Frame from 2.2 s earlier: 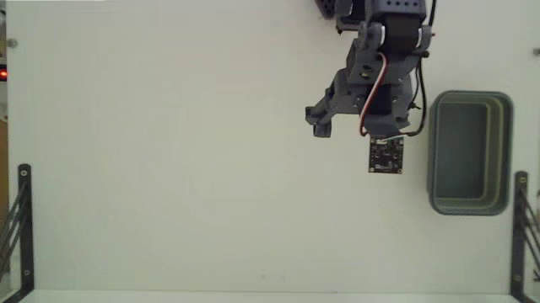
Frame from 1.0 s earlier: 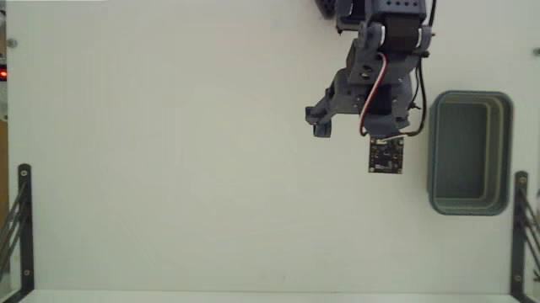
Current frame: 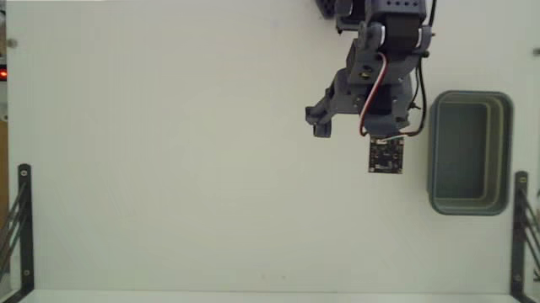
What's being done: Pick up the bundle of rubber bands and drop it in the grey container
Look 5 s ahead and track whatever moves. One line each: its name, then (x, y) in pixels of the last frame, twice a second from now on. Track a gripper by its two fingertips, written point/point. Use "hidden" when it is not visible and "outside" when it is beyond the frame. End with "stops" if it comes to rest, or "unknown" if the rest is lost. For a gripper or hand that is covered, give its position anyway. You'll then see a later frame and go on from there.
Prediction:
bundle of colourful rubber bands: hidden hidden (219, 170) (219, 174) (220, 179) stops

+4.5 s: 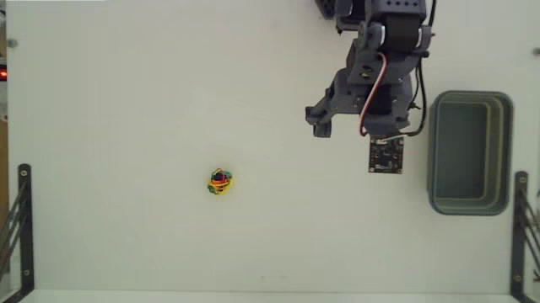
gripper: (364, 128)/(362, 59) (364, 128)/(362, 59) (364, 128)/(362, 59) (364, 128)/(362, 59) (364, 128)/(362, 59) (364, 128)/(362, 59) (364, 128)/(362, 59) (349, 127)/(355, 58) (328, 123)/(345, 57) (308, 116)/(335, 54) (292, 107)/(327, 50)

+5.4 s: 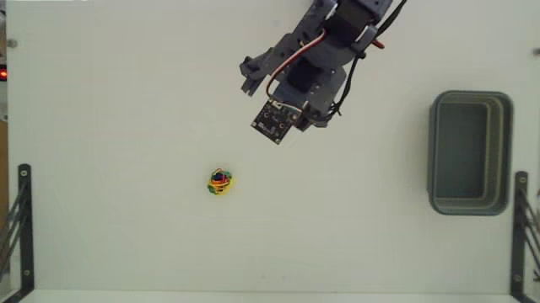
gripper: (284, 102)/(323, 48) (283, 102)/(323, 48) (283, 102)/(323, 48) (279, 109)/(319, 53) (260, 136)/(301, 81) (243, 161)/(284, 105) (229, 182)/(270, 125) (216, 201)/(257, 144) stops

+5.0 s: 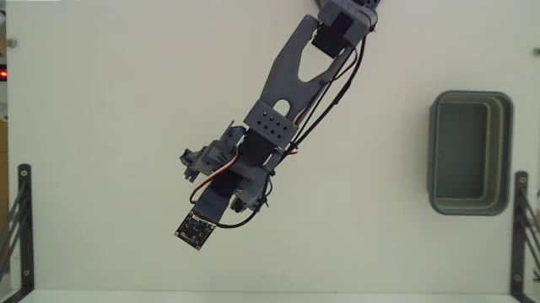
gripper: (214, 204)/(255, 147) (214, 203)/(255, 147) (214, 203)/(255, 147) (215, 201)/(255, 146) (216, 201)/(256, 145) (215, 201)/(255, 146) (215, 201)/(255, 146) (215, 201)/(254, 148) (215, 201)/(252, 150) (215, 201)/(250, 153) (215, 202)/(248, 156)

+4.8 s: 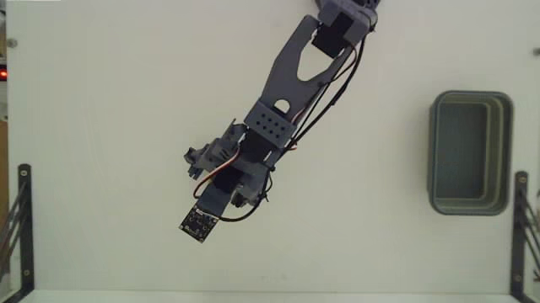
gripper: (215, 202)/(249, 154) (215, 202)/(247, 157) (214, 202)/(246, 160) (214, 202)/(243, 162) (214, 202)/(242, 165) (214, 203)/(239, 168) (214, 203)/(237, 171) (214, 203)/(235, 174) (214, 203)/(233, 176) (213, 203)/(231, 179) (213, 204)/(229, 182)

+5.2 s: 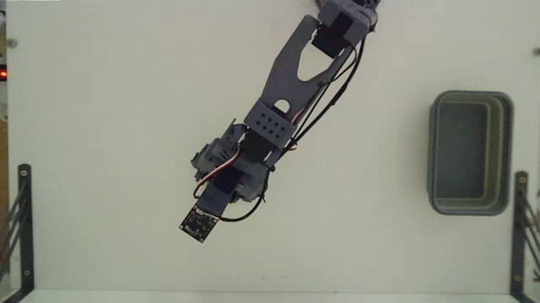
gripper: (213, 204)/(228, 183) (213, 204)/(226, 186) (213, 203)/(224, 188) (212, 203)/(222, 191) (212, 203)/(220, 193) (212, 203)/(218, 195) (212, 203)/(218, 195) (214, 201)/(220, 193) (212, 205)/(218, 196) stops

